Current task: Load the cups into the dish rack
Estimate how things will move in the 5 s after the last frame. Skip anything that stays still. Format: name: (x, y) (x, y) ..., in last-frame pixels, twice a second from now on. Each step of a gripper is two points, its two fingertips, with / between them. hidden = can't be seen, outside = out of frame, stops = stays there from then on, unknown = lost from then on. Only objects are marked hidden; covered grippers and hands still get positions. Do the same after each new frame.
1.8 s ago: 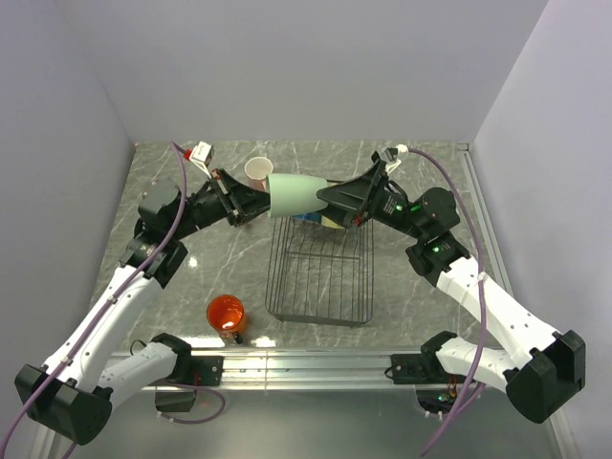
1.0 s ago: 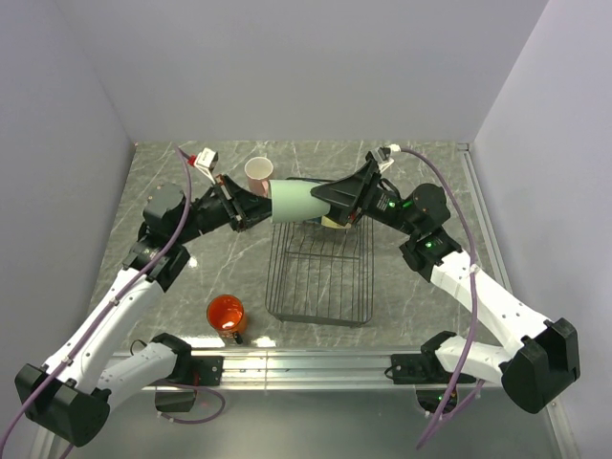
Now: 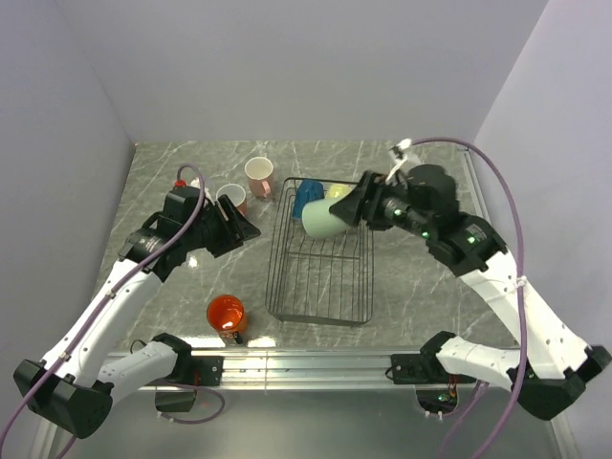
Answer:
light green cup: (325, 218) (335, 237) (345, 256) stops
salmon floral mug: (233, 204) (233, 204) (233, 204) (233, 204) (233, 204) (233, 204) (233, 204) (233, 204) (234, 205) (237, 184) (249, 178)
robot's left gripper: (242, 242)/(259, 232) (231, 237)/(248, 229) (226, 240)/(242, 231) (223, 243)/(239, 235) (224, 243)/(240, 235) (209, 233)/(225, 225) (206, 209)/(219, 203) (211, 206)/(224, 203) (222, 209)/(222, 209) (224, 194)/(225, 193) (241, 177)/(242, 176)
robot's right gripper: (332, 208)/(352, 210) (347, 245)/(372, 244) (339, 248)/(362, 247) (341, 250)/(364, 249) (339, 249)/(371, 249) (348, 223)/(384, 225) (389, 244)/(422, 253) (406, 259)/(438, 272) (420, 271)/(452, 287) (390, 260)/(421, 269) (301, 211)/(310, 216)

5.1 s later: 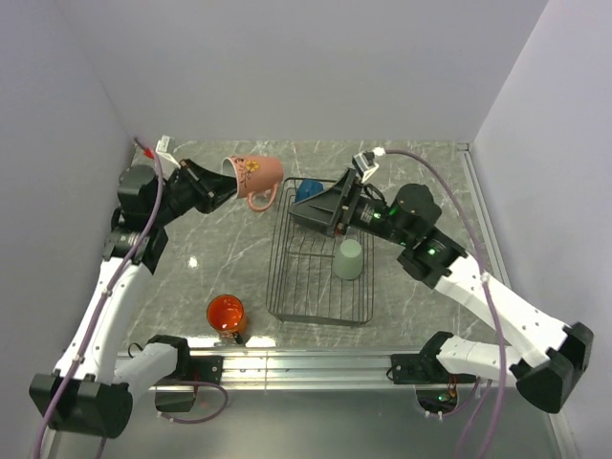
salmon floral mug: (253, 179) (251, 184) (249, 191) (262, 194) (319, 204) (315, 250) (314, 258) stops
robot's left gripper: (243, 182)/(244, 181) (240, 188)/(240, 187) (243, 193)/(243, 192) (243, 206)/(247, 194) (222, 231)/(240, 214) (209, 241)/(231, 224) (201, 250)/(224, 234) (200, 250)/(223, 234) (202, 248)/(225, 232) (206, 234)/(229, 218) (223, 192)/(243, 180)
robot's right gripper: (290, 207)/(294, 216) (270, 199)/(270, 214) (246, 206)/(246, 213) (251, 216)/(252, 218) (320, 228)/(323, 229) (318, 263)/(322, 263) (315, 269)/(319, 268) (321, 274)/(324, 273) (308, 275)/(334, 270) (304, 239)/(334, 237) (364, 247)/(396, 248)

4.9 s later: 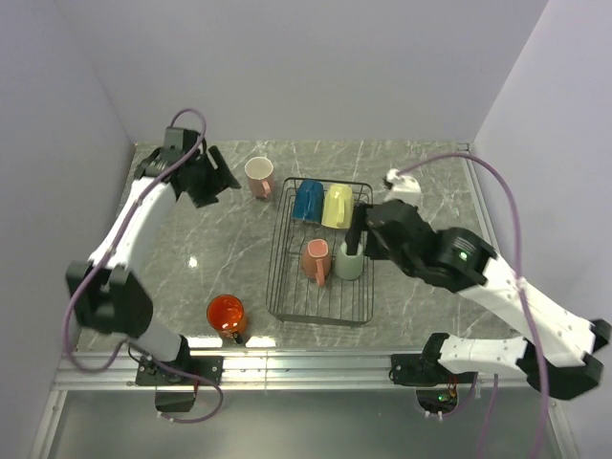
pale pink mug: (260, 177) (260, 177) (260, 178) (253, 187) (245, 160) (239, 182) (233, 194) (230, 198) (257, 196) (298, 218) (308, 270)
robot's left gripper: (218, 200)/(239, 187) (232, 182)/(251, 172) (249, 184)/(252, 182) (241, 192)/(242, 191) (234, 165)/(235, 164) (233, 187)/(233, 186) (228, 202)/(228, 201) (227, 203)/(227, 202) (222, 220)/(230, 206) (208, 246)/(227, 232) (204, 242)/(224, 226)
robot's right gripper: (348, 235)/(380, 236) (385, 250)/(417, 254) (394, 249)/(426, 255) (375, 247)/(405, 250) (290, 208)/(308, 212) (248, 215)/(256, 226) (241, 211)/(244, 217) (229, 220)/(230, 223) (239, 224)/(241, 225) (326, 252)/(329, 251) (324, 293)/(328, 291)

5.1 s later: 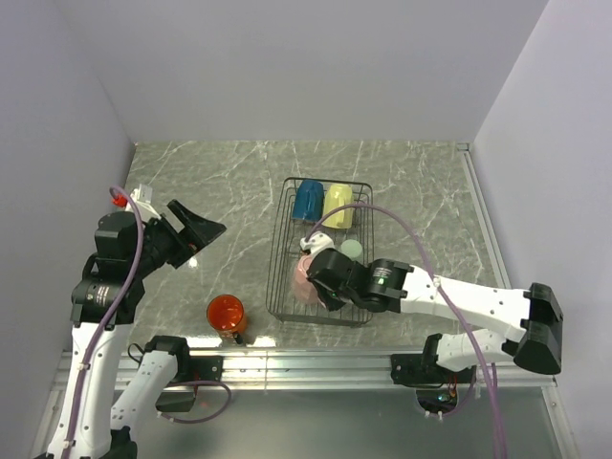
light green cup: (348, 259) (348, 259) (348, 259) (349, 262) (348, 268) (347, 271) hidden hidden hidden hidden (347, 272)
pale pink mug: (310, 280) (296, 292) (295, 291) (298, 292) (294, 296) stops
black wire dish rack: (322, 251) (322, 251) (322, 251) (322, 254) (320, 260) stops
robot's left gripper: (203, 242)/(223, 226) (202, 245)/(222, 230) (202, 243)/(222, 228) (201, 243)/(221, 228) (199, 248)/(219, 233) (198, 249)/(219, 234) (203, 268)/(223, 252) (203, 303)/(222, 290) (212, 320)/(231, 311) (210, 286)/(233, 274) (191, 301)/(219, 287)
robot's right gripper: (321, 296)/(325, 293) (307, 306)/(310, 303) (306, 303)/(309, 300) (310, 305)/(313, 302) (303, 312)/(310, 306) (295, 309)/(312, 291) (303, 290)/(323, 272) (315, 287)/(337, 270) (317, 288)/(338, 271) (323, 291)/(344, 275) (328, 294)/(348, 277)

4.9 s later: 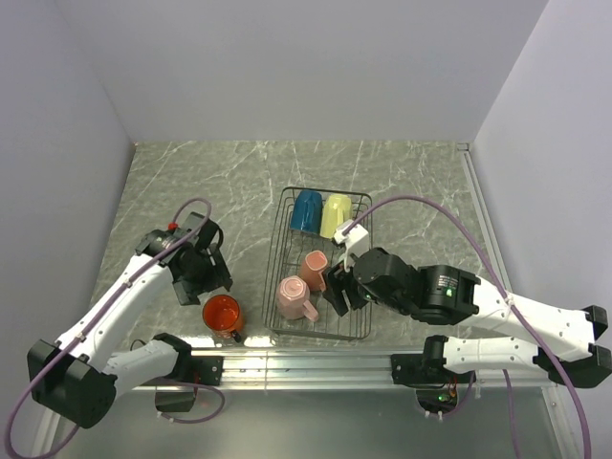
orange mug: (223, 317) (223, 317) (232, 316) (237, 298) (232, 258) (249, 224) (263, 218) (265, 220) (268, 223) (269, 223) (271, 228)
robot's left gripper: (199, 302)/(227, 289) (194, 313)/(218, 301) (213, 319)/(223, 313) (220, 311)/(221, 311) (213, 265)/(213, 265) (234, 230)/(234, 230) (249, 223)/(249, 223) (250, 226)/(250, 226) (255, 229)/(255, 229) (258, 227)/(258, 227) (258, 234)/(264, 234)
robot's right gripper: (325, 292)/(346, 276) (330, 292)/(351, 275) (334, 292)/(354, 276) (337, 289)/(357, 273) (327, 278)/(349, 263) (281, 256)/(296, 250) (269, 251)/(278, 254) (278, 246)/(281, 252) (287, 235)/(288, 242) (283, 237)/(283, 242) (284, 246)/(284, 247)

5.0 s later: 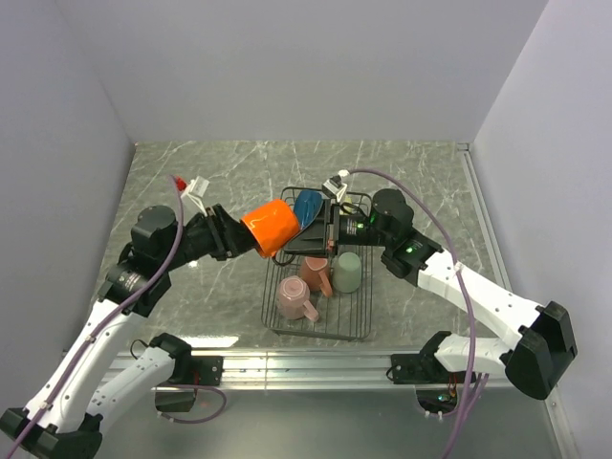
orange mug: (272, 229) (323, 246) (334, 279) (338, 291) (337, 300) (332, 297) stops
robot's left gripper: (258, 237)/(266, 236) (253, 244)/(269, 240) (255, 244)/(270, 240) (253, 244)/(267, 240) (250, 245)/(264, 241) (248, 247)/(262, 243) (248, 248)/(261, 244) (247, 244)/(262, 241) (219, 220)/(241, 216) (206, 217)/(231, 213) (206, 226)/(229, 223)
robot's right gripper: (284, 246)/(285, 247) (331, 259)/(334, 259) (348, 301)/(352, 300) (353, 304)/(357, 302) (351, 312)/(354, 310) (344, 309)/(347, 307) (338, 315)/(359, 304) (344, 283)/(368, 274) (388, 285)/(408, 282) (407, 285)/(425, 286) (412, 278)/(425, 283)

